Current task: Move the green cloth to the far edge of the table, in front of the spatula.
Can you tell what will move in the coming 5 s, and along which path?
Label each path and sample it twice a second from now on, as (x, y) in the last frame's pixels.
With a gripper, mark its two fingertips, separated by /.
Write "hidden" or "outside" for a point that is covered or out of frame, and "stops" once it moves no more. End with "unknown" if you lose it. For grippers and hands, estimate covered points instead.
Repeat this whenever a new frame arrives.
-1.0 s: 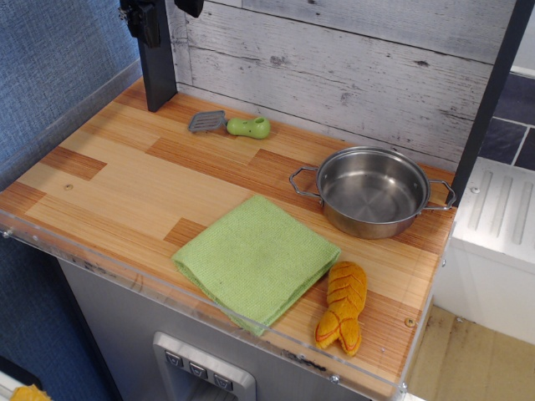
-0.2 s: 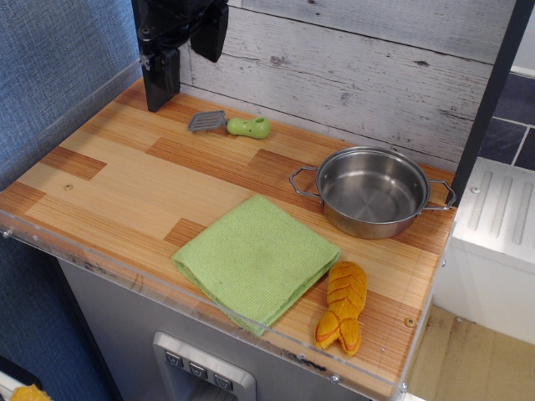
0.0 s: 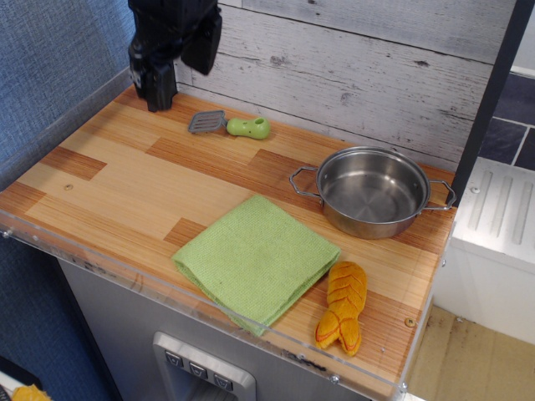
green cloth: (257, 261) (257, 261) (257, 261) (257, 258) (258, 253) (226, 225) (168, 189) (129, 164) stops
black robot gripper: (161, 109)/(205, 74) (188, 195)/(233, 157) (234, 248)/(278, 211) (245, 268)/(289, 232) (248, 274)/(290, 240) (215, 245)/(255, 212) (160, 206)/(196, 175) (124, 179)/(156, 150) (131, 174)/(161, 146) (120, 124)/(153, 93) (73, 79)/(110, 43)

